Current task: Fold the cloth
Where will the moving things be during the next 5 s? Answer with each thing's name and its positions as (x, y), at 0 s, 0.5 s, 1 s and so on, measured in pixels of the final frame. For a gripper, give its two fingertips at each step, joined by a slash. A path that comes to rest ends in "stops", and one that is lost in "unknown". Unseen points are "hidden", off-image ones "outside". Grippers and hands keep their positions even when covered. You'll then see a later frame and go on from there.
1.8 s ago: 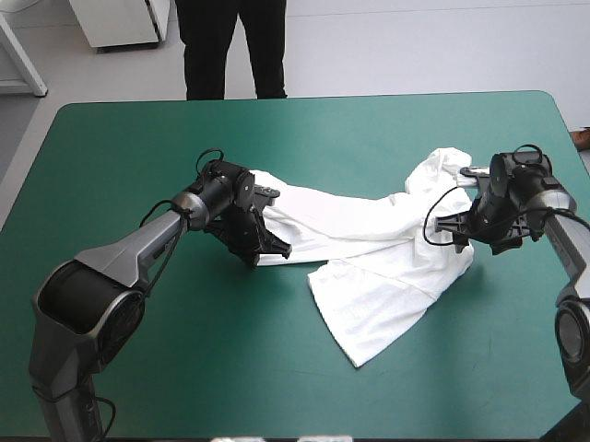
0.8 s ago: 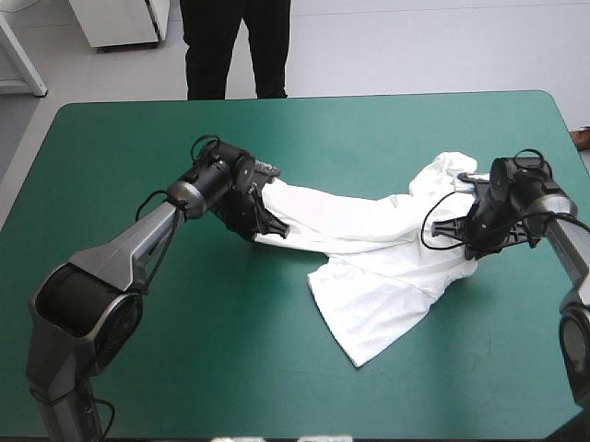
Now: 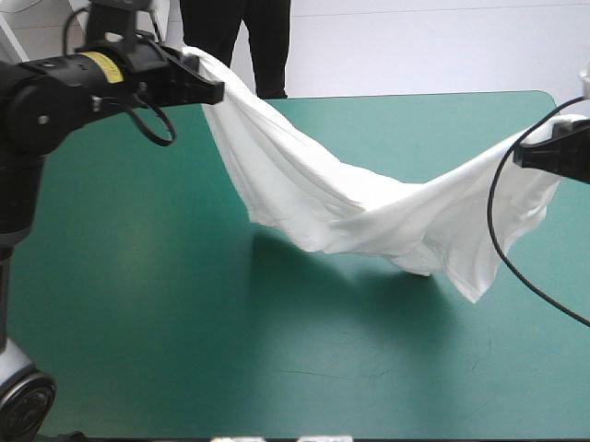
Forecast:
white T-shirt: (380, 200) (297, 168) (324, 214) (354, 262) stops
left gripper: (182, 81)/(190, 81) (40, 6)/(51, 4) (138, 99)/(147, 99) (242, 194)/(247, 196) (246, 211)/(252, 213) (223, 206)/(248, 215) (203, 211)/(232, 215) (195, 246)/(227, 250) (205, 319)/(237, 326) (213, 327)/(245, 336) (228, 330)/(247, 336)
right gripper: (556, 153)/(563, 153) outside outside (482, 202)/(488, 203) (459, 216)/(467, 216) (450, 216)/(485, 217) (475, 215)/(511, 219) (489, 214)/(526, 219) (489, 214)/(526, 220) (488, 213)/(524, 219) (484, 251)/(519, 255)

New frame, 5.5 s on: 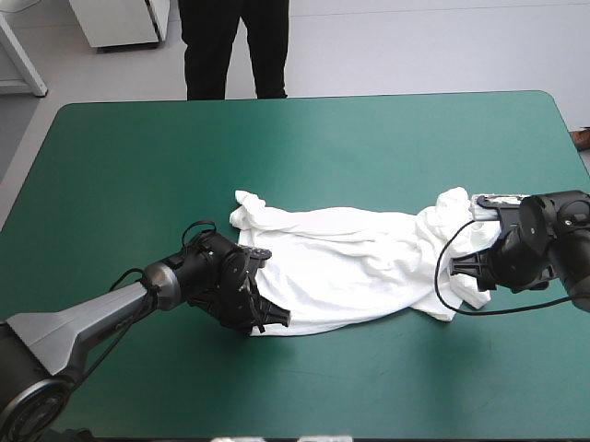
white T-shirt: (354, 263) (354, 263) (354, 262) (364, 229) (374, 195) (343, 160) (314, 161) (323, 195) (328, 223) (327, 240) (327, 241)
left gripper: (242, 332)/(248, 335) (242, 332)/(248, 335) (241, 329)/(247, 332) (209, 218)/(215, 220) (176, 108)/(183, 109) (132, 41)/(141, 42) outside outside (202, 93)/(208, 94) (216, 130)/(225, 131) (215, 137)/(236, 142)
right gripper: (480, 290)/(514, 292) (478, 295)/(509, 296) (471, 306)/(497, 309) (509, 216)/(527, 217) (546, 126)/(557, 126) (574, 60)/(583, 59) outside outside (455, 97)/(461, 98) (422, 139)/(430, 140) (416, 156)/(435, 159)

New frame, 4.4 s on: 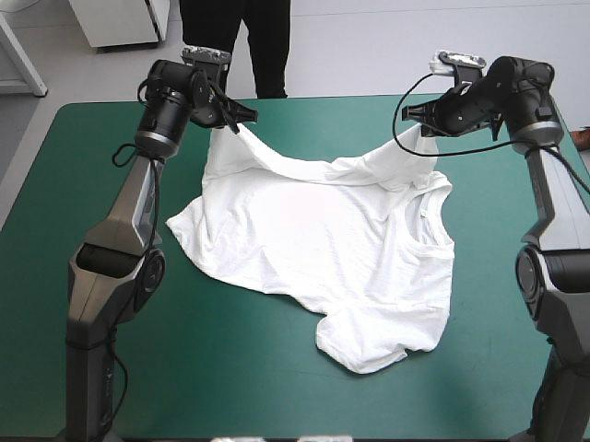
white T-shirt: (327, 239) (327, 241) (327, 242) (327, 242) (327, 242) (327, 242) (327, 242) (335, 241) (370, 233) (402, 223) (407, 219)
left gripper: (217, 128)/(222, 129) (215, 136)/(233, 139) (211, 138)/(239, 143) (184, 159)/(214, 162) (156, 240)/(189, 241) (149, 279)/(184, 278) (152, 278)/(186, 275) (154, 277)/(188, 273) stops
right gripper: (423, 135)/(429, 135) (417, 152)/(434, 154) (414, 160)/(441, 164) (419, 172)/(448, 174) (428, 246)/(459, 246) (443, 292)/(470, 292) (439, 307)/(454, 307) (455, 310)/(460, 311) (520, 260)/(526, 261) (556, 196)/(561, 197) (554, 187)/(562, 188)

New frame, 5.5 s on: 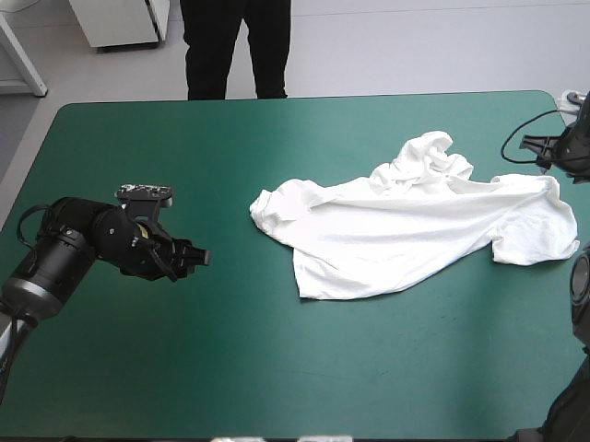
left gripper: (156, 278)/(190, 274) (153, 273)/(187, 273) (152, 263)/(185, 266) (188, 208)/(218, 213) (225, 185)/(250, 193) (251, 197)/(270, 205) (263, 202)/(270, 205) stops
right gripper: (543, 172)/(575, 182) (486, 197)/(517, 200) (443, 252)/(478, 254) (444, 260)/(479, 262) (445, 258)/(479, 261) (440, 259)/(469, 261) (401, 278)/(431, 275) (341, 284)/(369, 274) (305, 299)/(330, 287) (301, 301)/(321, 291) (315, 295)/(321, 292)

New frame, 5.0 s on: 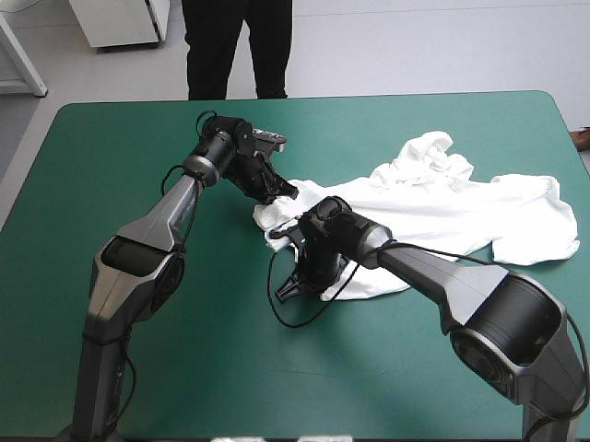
white T-shirt: (408, 219) (415, 210) (389, 179) (302, 116) (297, 148) (315, 124) (319, 130) (322, 137) (323, 142) (329, 148) (331, 168)
left gripper: (265, 203)/(270, 204) (256, 170)/(262, 172) (232, 101)/(239, 103) (147, 5)/(157, 6) outside outside outside (248, 120)/(254, 121) (249, 139)/(255, 140) (257, 159)/(262, 160) (262, 206)/(268, 208)
right gripper: (316, 295)/(321, 292) (359, 261)/(364, 258) (411, 172)/(418, 169) (506, 26)/(514, 23) outside outside outside (389, 128)/(395, 128) (383, 154)/(388, 153) (388, 190)/(393, 190) (400, 239)/(405, 239)

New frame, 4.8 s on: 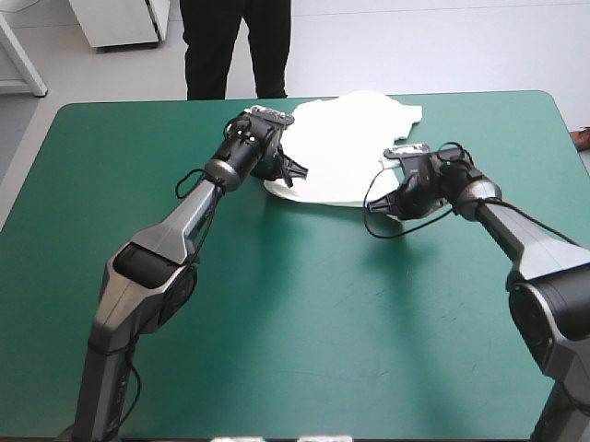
white T-shirt: (334, 155) (328, 184) (323, 213) (317, 241) (310, 253) (305, 261) stops
left gripper: (269, 179)/(275, 180) (253, 240)/(259, 242) (237, 302)/(243, 304) (221, 363)/(227, 365) (199, 359)/(220, 362) (183, 334)/(215, 337) (180, 266)/(213, 267) (186, 210)/(217, 213) (196, 217)/(227, 223) (198, 225)/(229, 231) (208, 226)/(226, 229)
right gripper: (397, 218)/(403, 218) (403, 264)/(408, 264) (408, 310)/(414, 310) (414, 355)/(420, 355) (409, 349)/(430, 349) (417, 328)/(440, 338) (440, 289)/(450, 322) (445, 274)/(456, 310) (436, 269)/(445, 303) (426, 265)/(435, 296) (405, 243)/(424, 259)

